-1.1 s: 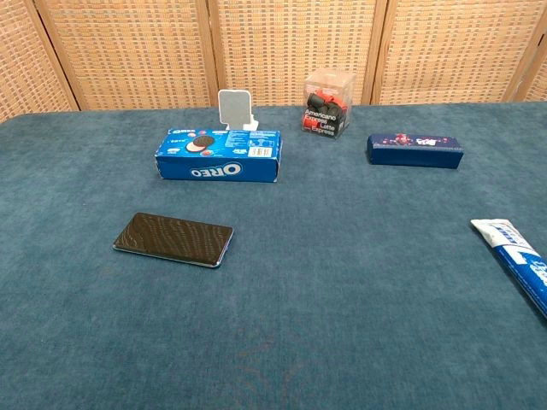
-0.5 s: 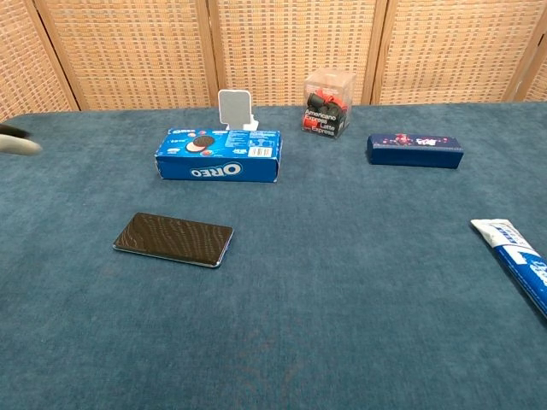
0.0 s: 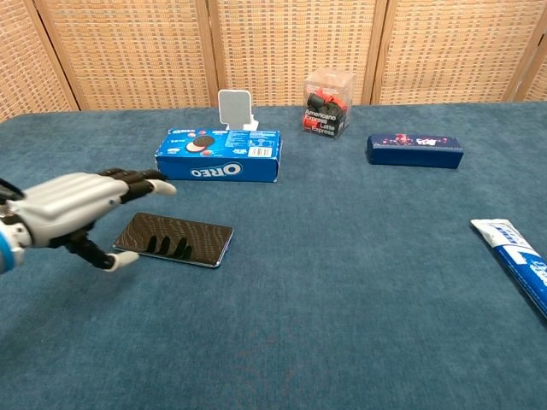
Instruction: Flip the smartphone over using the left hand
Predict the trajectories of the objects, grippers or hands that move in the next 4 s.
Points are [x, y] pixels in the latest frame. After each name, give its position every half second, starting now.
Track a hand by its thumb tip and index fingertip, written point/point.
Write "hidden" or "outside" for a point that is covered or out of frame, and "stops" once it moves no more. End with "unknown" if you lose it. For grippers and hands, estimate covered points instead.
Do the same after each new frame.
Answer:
light blue smartphone: [174, 239] [174, 239] [174, 240] [172, 240] [170, 234] [186, 229] [207, 220] [217, 220] [217, 220]
left robot hand: [137, 255]/[175, 190] [157, 260]/[191, 203] [158, 259]/[191, 213] [152, 253]/[186, 221] [144, 228]/[176, 226] [165, 218]/[196, 214] [195, 201]/[228, 167] [124, 166]/[149, 103] [0, 124]/[19, 58]

